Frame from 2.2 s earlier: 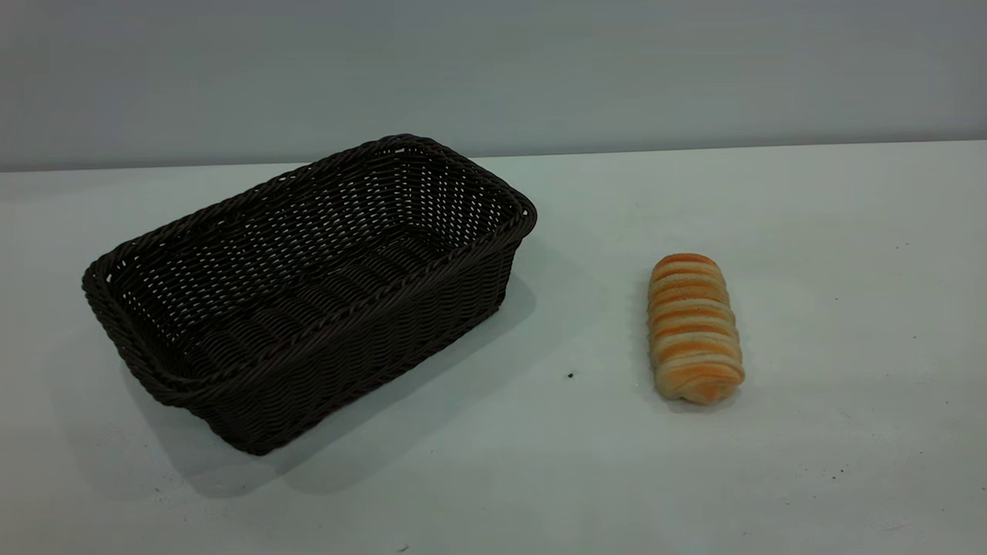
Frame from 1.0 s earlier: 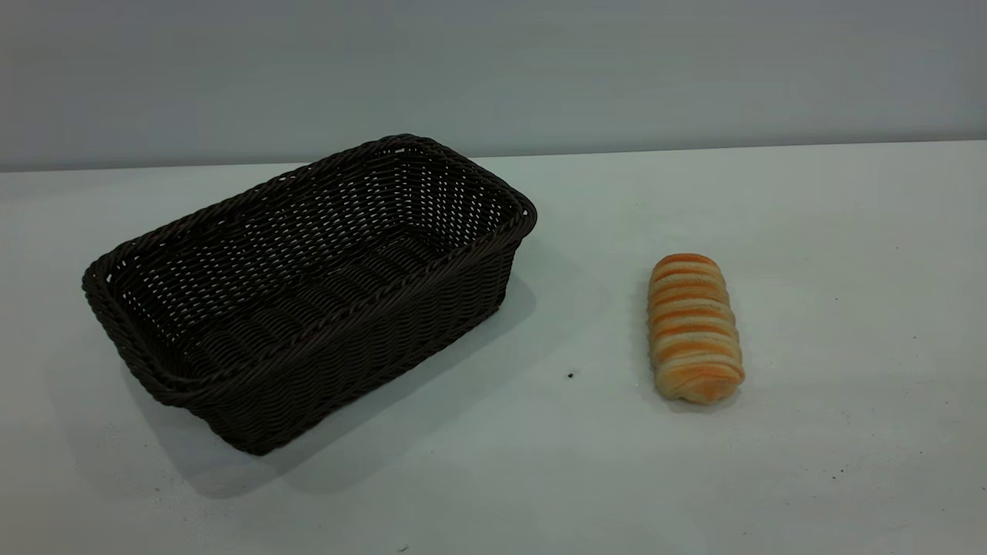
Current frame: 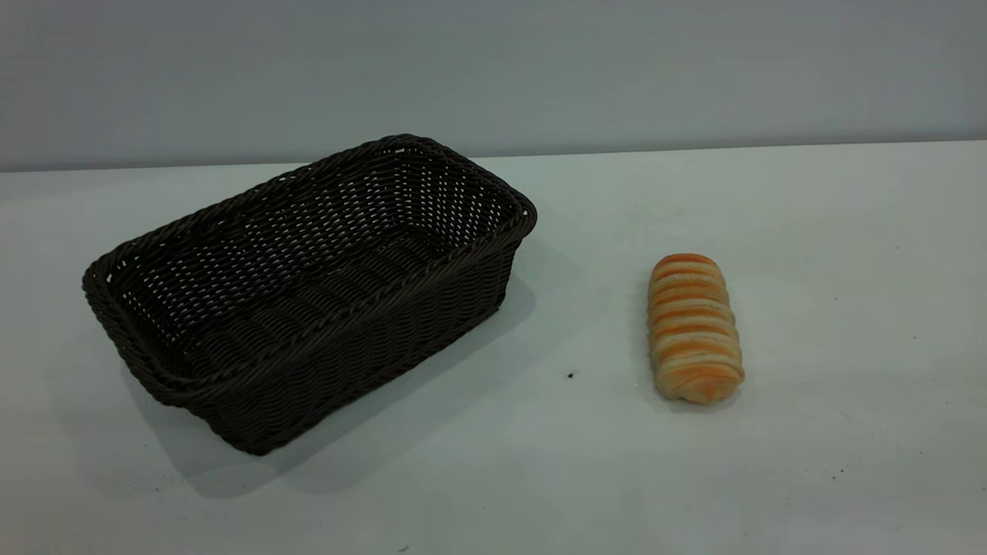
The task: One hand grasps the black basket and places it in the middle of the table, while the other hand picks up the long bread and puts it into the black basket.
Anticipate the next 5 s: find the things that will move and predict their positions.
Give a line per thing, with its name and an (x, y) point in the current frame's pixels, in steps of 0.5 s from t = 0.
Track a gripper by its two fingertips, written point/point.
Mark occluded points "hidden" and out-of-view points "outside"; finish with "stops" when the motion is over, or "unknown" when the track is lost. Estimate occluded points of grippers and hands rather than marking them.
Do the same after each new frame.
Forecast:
black wicker basket: (310, 291) (310, 291) (310, 291) (310, 291) (310, 291) (310, 291) (315, 290) (316, 288) (317, 288) (321, 286) (330, 282)
robot's left gripper: outside outside outside outside outside/(57, 272) (20, 331)/(80, 296) (66, 372)/(118, 334) (60, 346)/(113, 308) (57, 336)/(110, 299) (88, 351)/(138, 316) (111, 329)/(160, 295)

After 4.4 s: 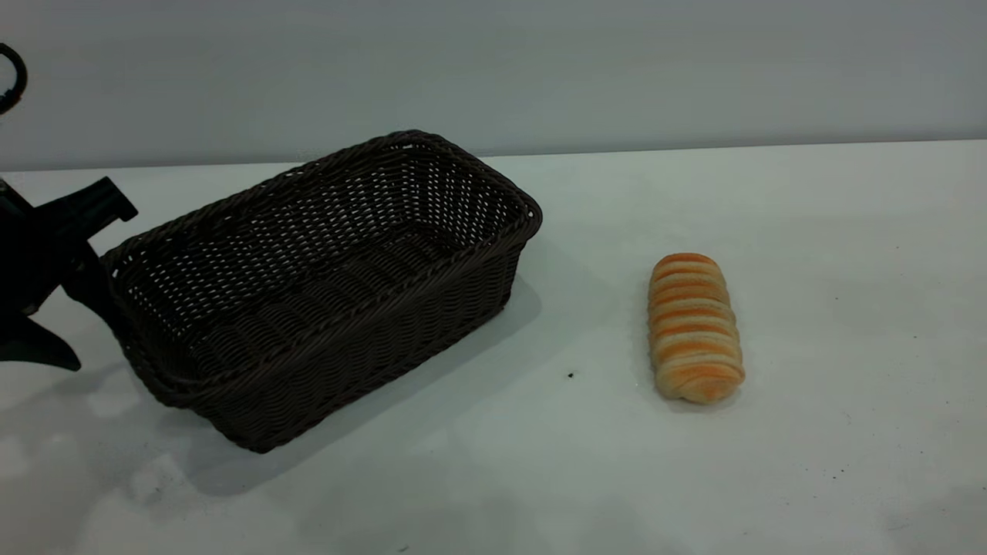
black wicker basket: (319, 287) (328, 283) (337, 278) (350, 274) (357, 272) (362, 272) (392, 264) (423, 255) (427, 263) (427, 274) (427, 277)
robot's left gripper: (75, 359)/(126, 323) (112, 336)/(161, 302) (109, 320)/(158, 286) (139, 306)/(183, 277) (166, 330)/(209, 301) (205, 370)/(238, 345) (245, 264)/(260, 257) (269, 227)/(284, 226) (254, 235)/(287, 232) (175, 170)/(226, 171) (104, 37)/(162, 39)
robot's right gripper: outside outside outside outside outside outside outside outside outside outside (893, 113)/(954, 111)

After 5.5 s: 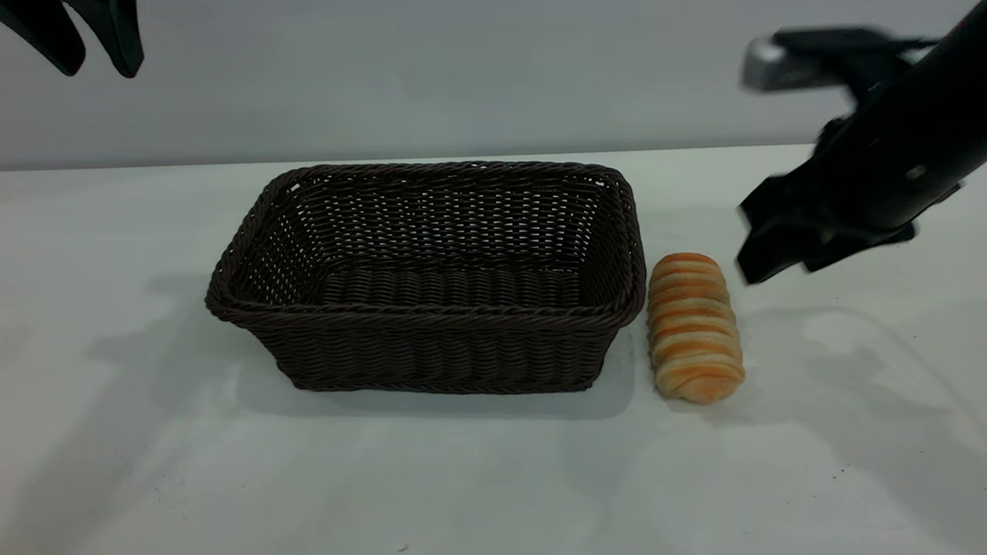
long striped bread: (696, 328) (696, 328) (713, 287) (728, 150) (597, 171) (567, 266) (561, 285) stops
robot's left gripper: (71, 55)/(133, 59) (70, 57)/(132, 61) (75, 59)/(136, 62) (74, 60)/(136, 62) (74, 60)/(136, 63) (94, 65)/(154, 68) outside outside outside outside outside
robot's right gripper: (751, 268)/(800, 258) (703, 327)/(750, 317) (720, 332)/(724, 331) (779, 130)/(782, 129) (577, 167)/(581, 166) (550, 150)/(588, 134) (877, 19)/(926, 20) outside outside outside outside

